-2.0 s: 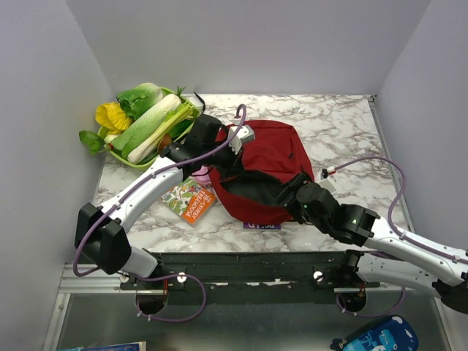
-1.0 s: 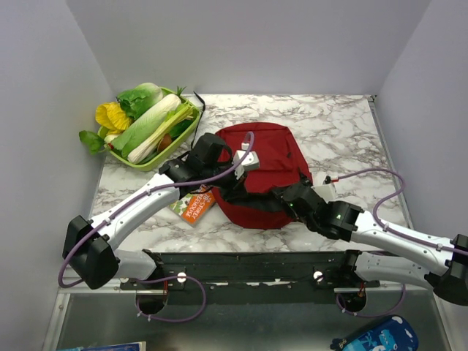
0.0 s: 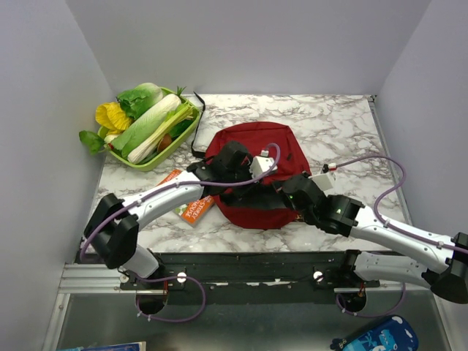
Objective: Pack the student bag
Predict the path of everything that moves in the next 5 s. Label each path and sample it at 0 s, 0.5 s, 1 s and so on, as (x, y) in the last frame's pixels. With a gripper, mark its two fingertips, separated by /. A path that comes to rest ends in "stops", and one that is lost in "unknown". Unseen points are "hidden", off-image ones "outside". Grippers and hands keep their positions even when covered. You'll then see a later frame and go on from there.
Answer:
red backpack: (260, 175) (259, 149) (255, 145) (249, 150) (244, 153) (242, 156) (241, 158) stops
black and blue Treehouse book: (298, 197) (298, 197) (298, 197) (299, 197) (300, 197) (302, 197) (305, 198) (304, 195) (300, 186) (303, 201) (307, 218)
robot's left gripper: (253, 187)/(255, 190) (254, 114)/(254, 114) (244, 118)/(244, 118) (233, 103)/(233, 103) (230, 126)/(230, 126) (230, 132)/(230, 132) (229, 138)/(229, 138) (230, 141)/(230, 141) (230, 142)/(230, 142) (234, 148)/(234, 148) (235, 150)/(235, 150)
robot's right gripper: (274, 183)/(274, 183) (283, 158)/(295, 168) (289, 194)/(311, 205) (279, 211)/(302, 216) (279, 206)/(300, 208) (282, 208)/(297, 209) (284, 208)/(297, 211) (294, 208)/(294, 208) (300, 183)/(300, 183) (315, 150)/(315, 150) (285, 178)/(310, 180)

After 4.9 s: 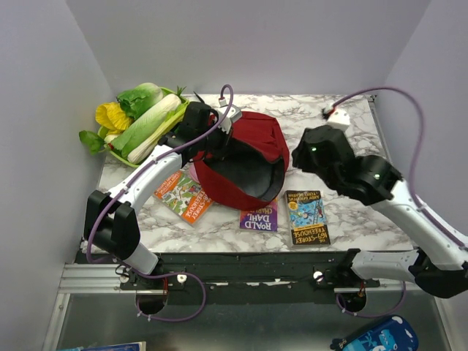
robot's left gripper: (235, 150)/(235, 150) (234, 151)/(234, 151) (234, 152)/(234, 152) (234, 152)/(234, 152) (234, 152)/(234, 152) (234, 153)/(234, 153) (233, 154)/(233, 154) (232, 155)/(232, 155) (225, 151)/(225, 151) stops
robot's right gripper: (292, 152)/(305, 154) (282, 203)/(306, 204) (284, 211)/(306, 211) (286, 210)/(300, 211) (288, 208)/(295, 209) (297, 196)/(300, 197) (300, 172)/(300, 172) (285, 183)/(308, 186) (295, 186)/(316, 195) (284, 204)/(309, 208) (281, 218)/(297, 217)

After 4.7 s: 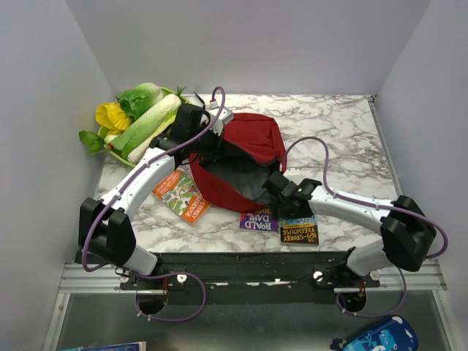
black and blue Treehouse book: (298, 216) (301, 216) (299, 215) (295, 198) (280, 185) (252, 193) (249, 194) (249, 187) (245, 181) (241, 173) (243, 168)
robot's left gripper: (225, 151)/(225, 151) (223, 151)/(223, 151) (221, 153)/(221, 153) (221, 155)/(221, 155) (221, 158)/(221, 158) (221, 158)/(221, 158) (222, 158)/(222, 158) (223, 158)/(223, 158) (225, 157)/(225, 157) (227, 162)/(227, 162) (226, 163)/(226, 163)
robot's right gripper: (277, 215)/(300, 214) (284, 217)/(288, 217) (289, 212)/(289, 212) (296, 193)/(296, 193) (294, 157)/(294, 157) (254, 184)/(254, 184) (245, 186)/(245, 186) (234, 187)/(257, 181) (264, 216)/(264, 216) (251, 202)/(251, 202) (236, 190)/(250, 190)

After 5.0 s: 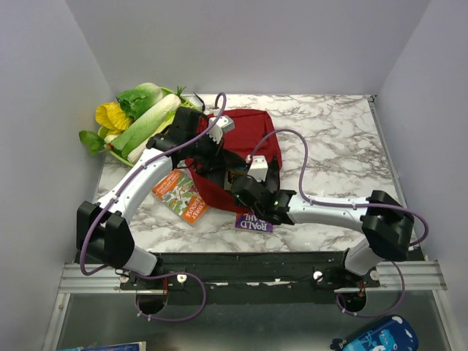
purple Roald Dahl book: (256, 205) (256, 205) (256, 205) (257, 205) (259, 205) (260, 205) (261, 206) (265, 217) (265, 223) stops
robot's right gripper: (234, 193)/(250, 192) (230, 227)/(246, 224) (235, 225)/(250, 222) (234, 225)/(244, 223) (239, 222)/(247, 219) (239, 221)/(247, 219) (243, 220)/(243, 220) (258, 222)/(258, 222) (276, 207)/(276, 207) (260, 227)/(283, 224) (242, 230)/(259, 227)

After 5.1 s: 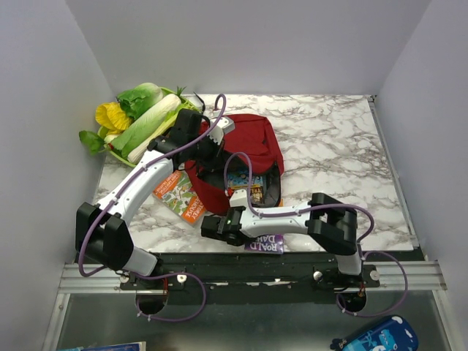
purple Roald Dahl book: (264, 227) (269, 224) (276, 235) (272, 246) (266, 250) (261, 263) (260, 264) (262, 263) (265, 262) (277, 260) (283, 258)
robot's right gripper: (244, 230)/(261, 227) (255, 231)/(262, 230) (262, 242)/(267, 241) (273, 247)/(276, 247) (266, 216)/(266, 216) (262, 220)/(272, 217) (231, 258)/(248, 246) (239, 254)/(251, 245) (245, 249)/(256, 242) (257, 250)/(264, 246) (263, 246)/(263, 246)

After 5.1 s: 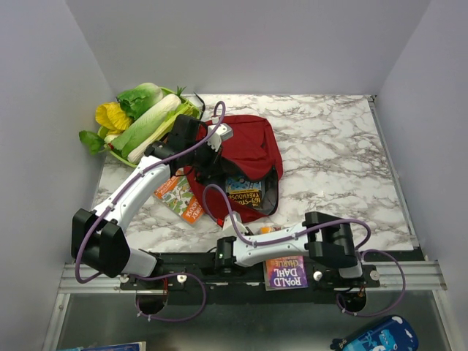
purple Roald Dahl book: (283, 258) (283, 258) (284, 258) (286, 258) (288, 258) (290, 258) (290, 258) (290, 258) (283, 254) (261, 221) (261, 202)
robot's right gripper: (263, 246)/(263, 246) (266, 244)/(266, 244) (252, 250)/(268, 242) (265, 255)/(280, 247) (267, 259)/(282, 251) (269, 259)/(284, 251) (271, 261)/(287, 253) (276, 261)/(289, 254) (285, 254)/(285, 254) (263, 217)/(263, 217) (268, 194)/(268, 194)

